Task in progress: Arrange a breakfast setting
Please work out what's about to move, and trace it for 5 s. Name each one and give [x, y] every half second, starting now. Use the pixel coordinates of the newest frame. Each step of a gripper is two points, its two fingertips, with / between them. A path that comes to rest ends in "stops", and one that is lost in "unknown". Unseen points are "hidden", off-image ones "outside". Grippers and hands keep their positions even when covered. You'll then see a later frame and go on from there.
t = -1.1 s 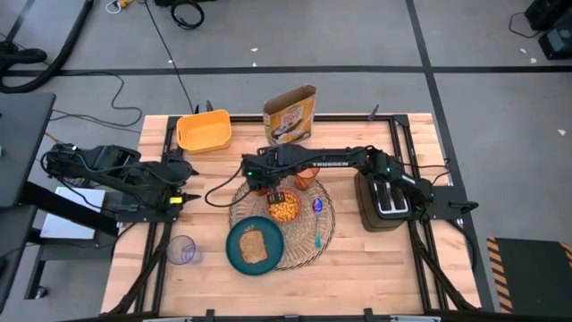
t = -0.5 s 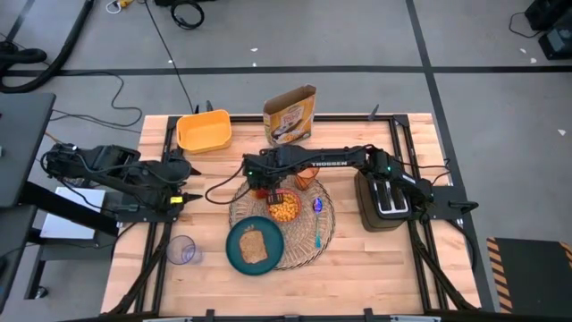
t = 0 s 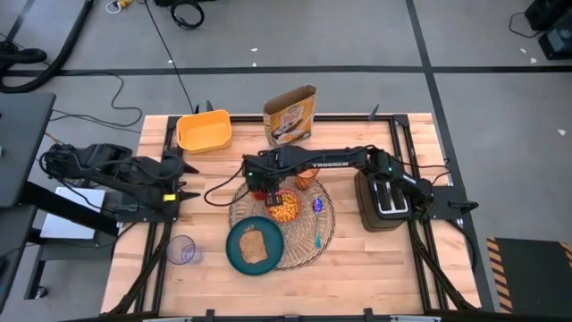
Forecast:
robot's left gripper: [199, 173]/[200, 195] [202, 172]/[203, 194] [216, 177]/[216, 200] [231, 187]/[231, 202] [231, 181]/[231, 181] [224, 169]/[224, 169] [221, 170]/[221, 170] [218, 168]/[218, 168] [223, 174]/[223, 174] stops
robot's right gripper: [263, 187]/[263, 181] [259, 185]/[258, 178] [252, 186]/[250, 178] [256, 206]/[255, 199] [306, 188]/[305, 181] [343, 177]/[343, 172] [364, 169]/[364, 168] [371, 176]/[371, 176] [367, 185]/[367, 185] [366, 188]/[366, 188] [358, 185]/[358, 184]

